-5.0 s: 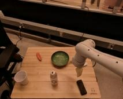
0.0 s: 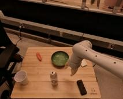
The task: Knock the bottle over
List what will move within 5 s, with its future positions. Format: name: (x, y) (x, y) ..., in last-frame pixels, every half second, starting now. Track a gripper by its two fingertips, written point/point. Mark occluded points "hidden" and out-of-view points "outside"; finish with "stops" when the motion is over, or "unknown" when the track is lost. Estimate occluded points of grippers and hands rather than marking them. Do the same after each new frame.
small white bottle: (54, 78) (54, 79) (53, 79) (53, 79) (52, 80) (52, 80) (51, 80) (51, 80) (50, 81) (50, 81) (50, 81)
robot's right gripper: (70, 74)/(66, 68) (64, 71)/(64, 70) (60, 72)/(59, 71) (58, 74)/(57, 73) (56, 73)/(55, 73) (55, 74)/(54, 73) (54, 74)/(53, 74) (54, 74)/(53, 74) (53, 75)/(52, 74) stops

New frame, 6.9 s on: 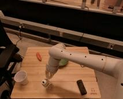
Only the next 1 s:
small white bottle: (47, 84) (42, 91) hidden

